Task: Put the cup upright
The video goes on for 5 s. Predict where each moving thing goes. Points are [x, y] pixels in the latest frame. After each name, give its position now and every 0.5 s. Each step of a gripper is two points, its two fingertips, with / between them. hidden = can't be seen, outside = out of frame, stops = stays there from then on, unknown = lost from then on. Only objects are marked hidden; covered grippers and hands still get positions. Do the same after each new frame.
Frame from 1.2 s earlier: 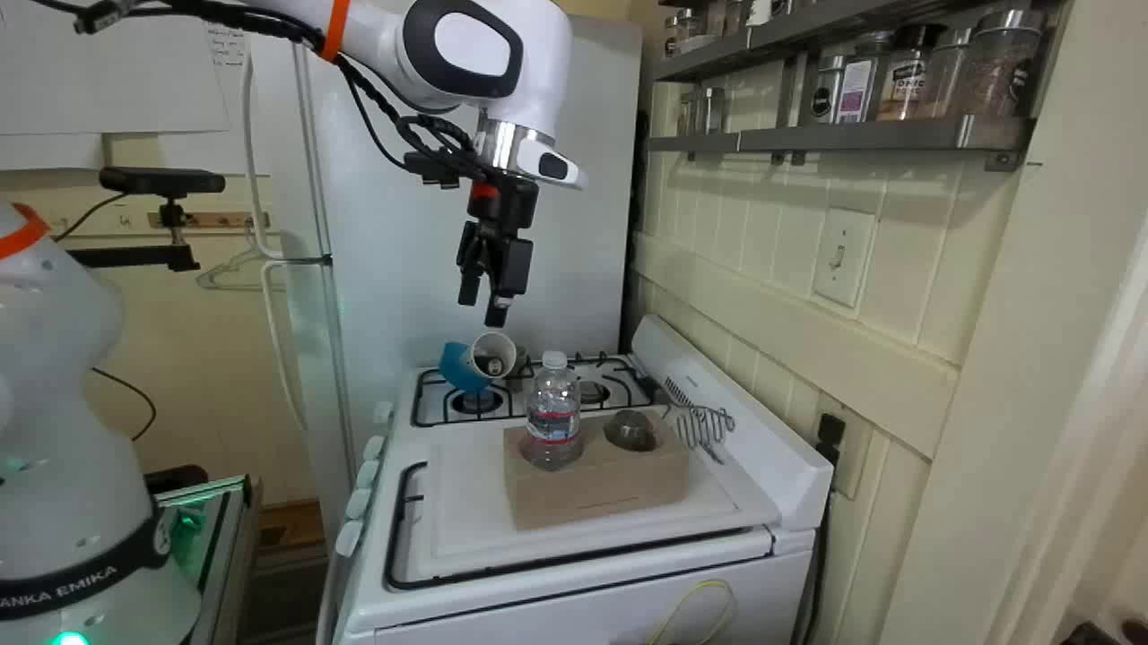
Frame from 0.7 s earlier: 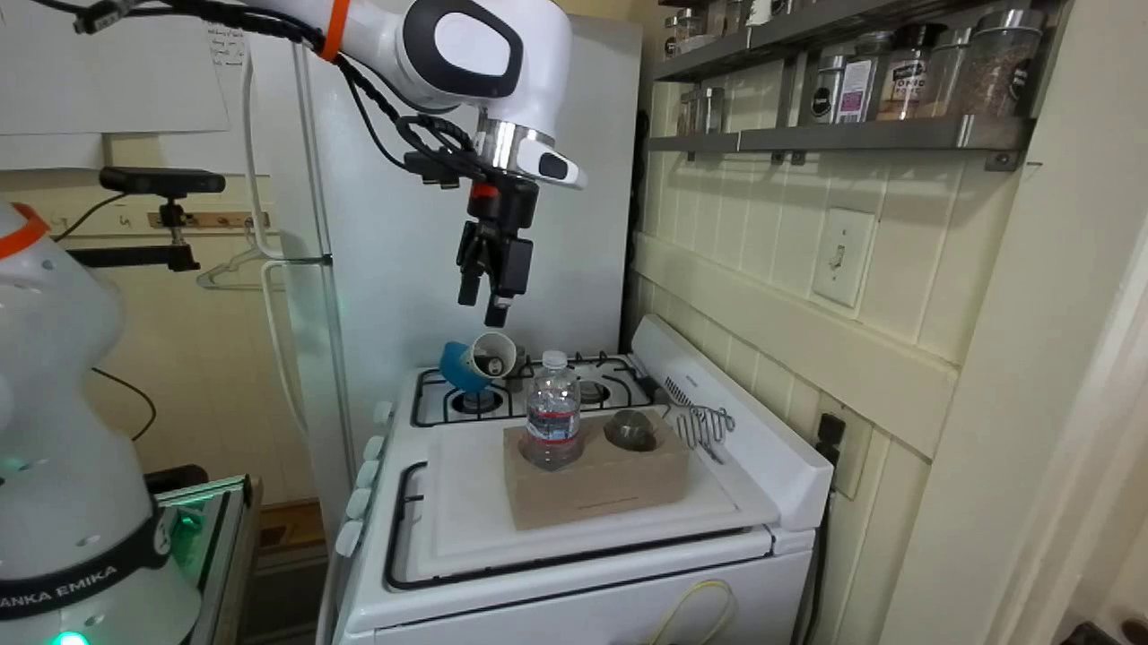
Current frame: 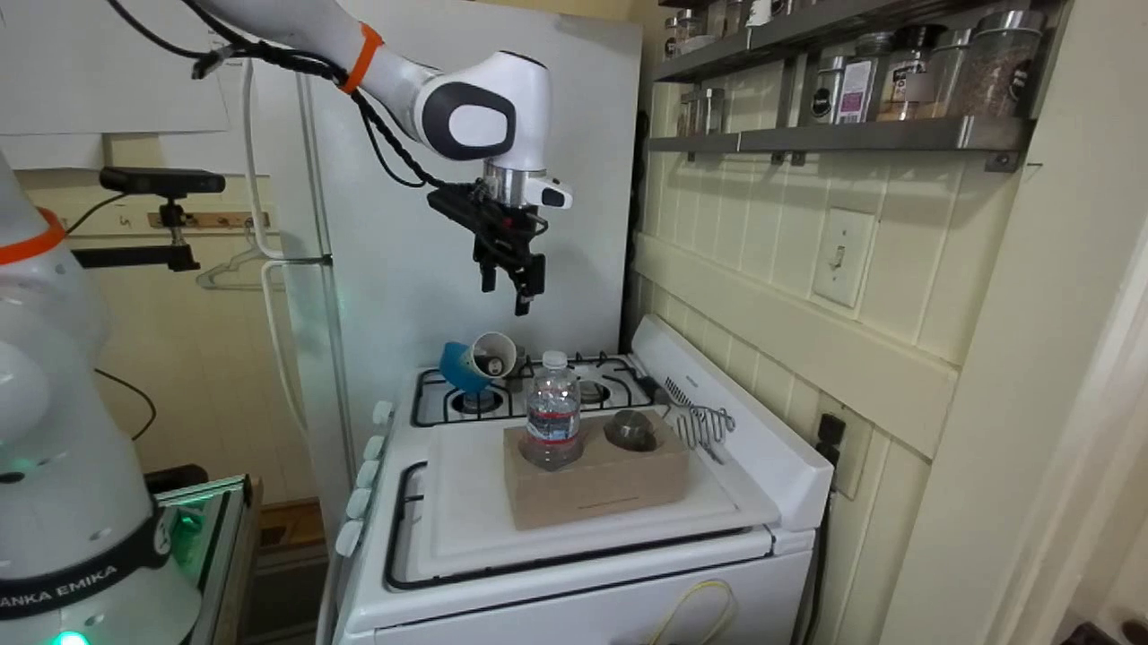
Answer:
white speckled paper cup: [488, 357] [488, 357] [488, 357] [490, 355] [495, 338] [503, 323] [536, 330] [560, 367] [560, 372] [559, 375] [557, 382]
gripper: [521, 315]/[489, 294] [500, 344]/[472, 317] [494, 358]/[468, 331] [488, 345]/[478, 336] [481, 335]/[481, 334] [491, 297]/[490, 296] [523, 309]/[522, 309] [553, 352]/[552, 352] [550, 357]/[549, 357] [550, 354]/[549, 354] [551, 370]/[551, 370]

